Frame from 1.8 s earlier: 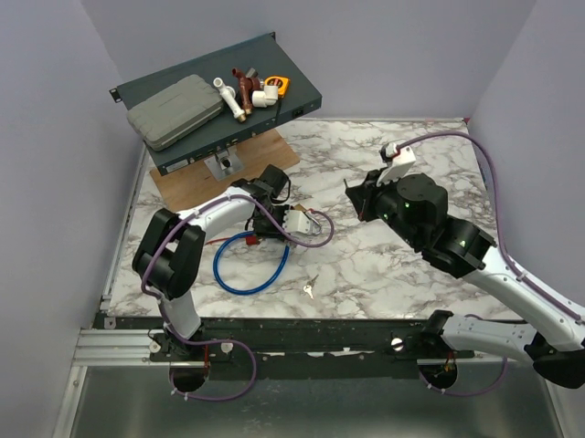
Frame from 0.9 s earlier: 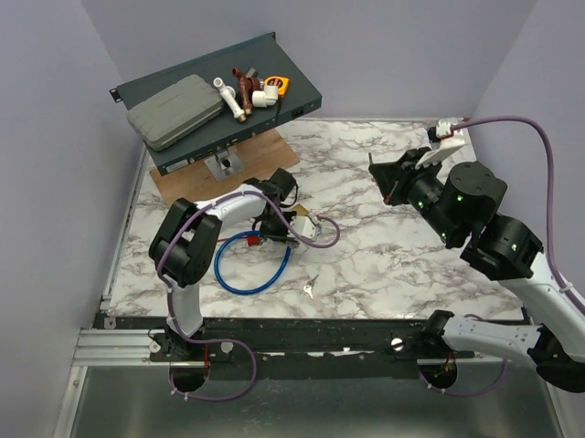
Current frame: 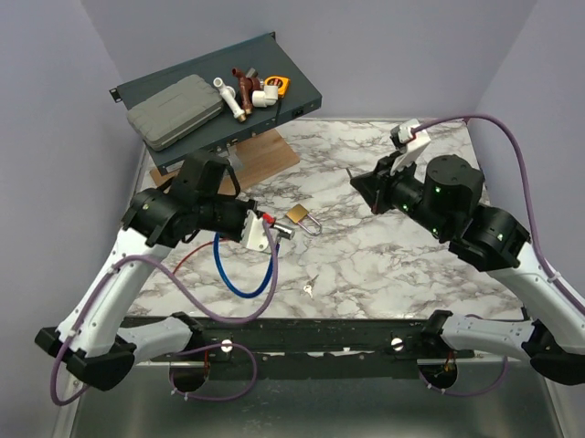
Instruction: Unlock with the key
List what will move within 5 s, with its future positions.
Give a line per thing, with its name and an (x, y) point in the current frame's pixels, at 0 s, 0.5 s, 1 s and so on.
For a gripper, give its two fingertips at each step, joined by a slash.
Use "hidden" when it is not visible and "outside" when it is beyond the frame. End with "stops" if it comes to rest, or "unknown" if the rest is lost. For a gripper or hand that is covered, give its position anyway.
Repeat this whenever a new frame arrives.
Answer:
blue cable lock: (249, 255) (249, 272) (253, 260) (252, 249) (252, 237) stops
small key on a ring: (350, 175) (324, 225) (310, 256) (306, 256) (306, 256) (304, 253) stops
robot's left gripper: (267, 223)/(267, 224) (266, 263)/(265, 265) (269, 235)/(268, 237) (270, 229)/(269, 231) stops
robot's right gripper: (352, 179)/(352, 179) (317, 235)/(317, 234) (313, 257)/(313, 257) (309, 259)/(309, 259) (308, 254)/(308, 254) (305, 252)/(305, 252) stops

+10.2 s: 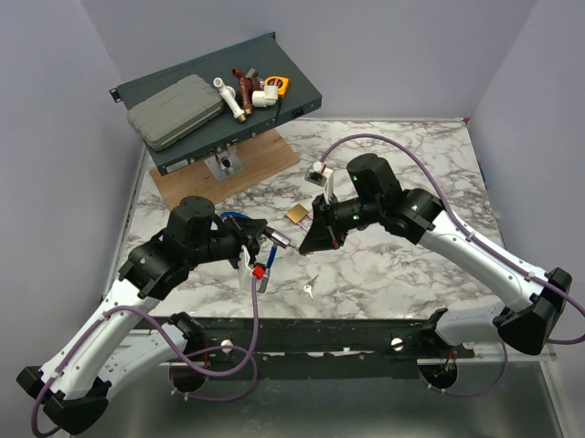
small key on a ring: (298, 249) (297, 249) (296, 248) (296, 247) (301, 247) (306, 251) (310, 247) (312, 242) stops
robot's left gripper: (267, 225)/(266, 227) (266, 225)/(265, 226) (264, 224)/(264, 225) (263, 223)/(262, 224) (267, 222)/(267, 224) (273, 227)/(272, 228) (276, 224)/(275, 225) stops
robot's right gripper: (300, 248)/(300, 248) (299, 246)/(300, 246) (298, 245)/(298, 245) (296, 245)/(296, 245) (301, 244)/(301, 244) (307, 246)/(307, 246) (314, 245)/(314, 245) (315, 241)/(315, 241) stops

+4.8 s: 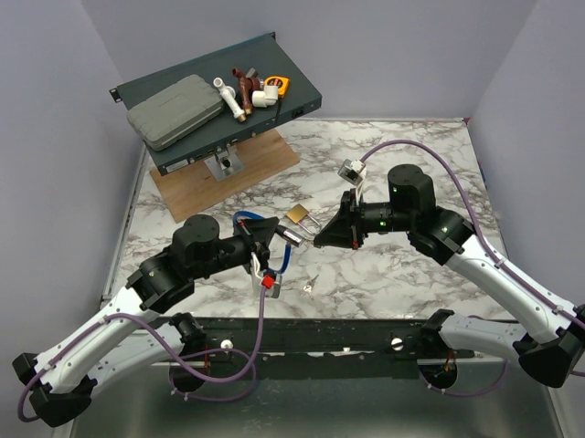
blue cable lock: (264, 240) (264, 239) (263, 239) (263, 239) (263, 239) (262, 238) (261, 237) (258, 232) (255, 227) stops
small key on a ring: (312, 242) (314, 243) (314, 244) (312, 245) (311, 245) (311, 245) (309, 243) (307, 238) (304, 236) (304, 232) (303, 229)
robot's left gripper: (278, 223)/(278, 224) (279, 222)/(278, 223) (278, 223)/(278, 224) (278, 223)/(278, 225) (278, 223)/(278, 224) (278, 223)/(278, 224) (278, 223)/(277, 224) (274, 218)/(274, 219) (271, 211)/(271, 212) (270, 207)/(270, 209) (268, 207)/(269, 208)
robot's right gripper: (314, 240)/(314, 240) (316, 241)/(316, 241) (317, 243)/(317, 243) (314, 244)/(315, 243) (314, 243)/(314, 243) (314, 242)/(314, 242) (312, 242)/(312, 242) (308, 237)/(308, 237) (304, 231)/(304, 231) (304, 225)/(304, 225) (303, 221)/(303, 221)

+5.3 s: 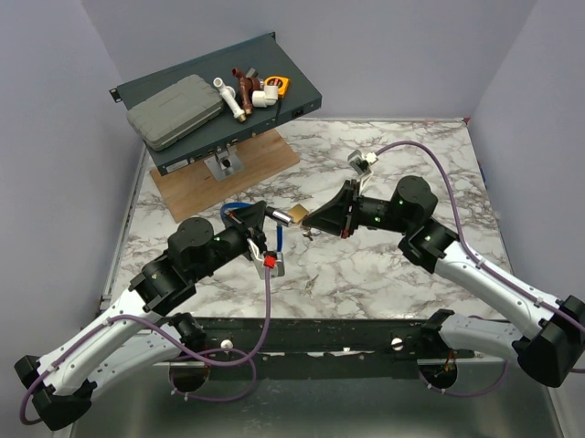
blue cable lock: (254, 226) (255, 234) (259, 239) (264, 243) (265, 241) (265, 237) (263, 241) (258, 249) (264, 243) (269, 239) (270, 239)
small key on a ring: (303, 228) (301, 222) (308, 216) (316, 210) (308, 206) (301, 202) (300, 208) (315, 209) (317, 209) (314, 211) (309, 212)
robot's left gripper: (268, 207)/(268, 208) (265, 210)/(266, 211) (265, 206)/(265, 207) (263, 216)/(264, 217) (264, 218)/(265, 219) (260, 210)/(261, 211) (261, 221)/(261, 222) (262, 223)/(262, 224) (264, 215)/(265, 240) (282, 195)/(287, 226) (298, 217)/(301, 241)
robot's right gripper: (302, 221)/(302, 221) (297, 216)/(297, 216) (297, 214)/(297, 214) (315, 200)/(315, 199) (308, 195)/(309, 195) (302, 191)/(302, 191) (298, 198)/(298, 198) (314, 199)/(314, 199) (316, 201)/(316, 201) (315, 203)/(315, 203) (308, 203)/(308, 203)

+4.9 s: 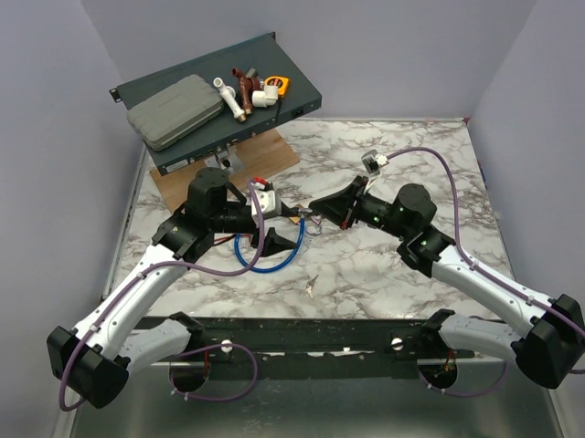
small key on a ring: (310, 212) (306, 212) (304, 213) (297, 220) (292, 226) (288, 231) (288, 235) (287, 238) (288, 235) (303, 227) (332, 216)
robot's left gripper: (297, 216)/(299, 244) (302, 211)/(305, 230) (304, 218)/(304, 220) (294, 222)/(294, 223) (275, 238)/(275, 239) (277, 240)/(277, 240) (278, 241)/(278, 242) (280, 240)/(280, 240) (284, 236)/(284, 237) (282, 206)/(284, 237) (293, 197)/(293, 219)
robot's right gripper: (310, 203)/(310, 203) (304, 204)/(304, 204) (302, 206)/(302, 206) (302, 208)/(305, 199) (293, 215)/(296, 200) (284, 238)/(285, 221) (283, 236)/(284, 227) (281, 236)/(282, 234) (287, 233)/(287, 233) (301, 230)/(301, 230) (337, 217)/(337, 217)

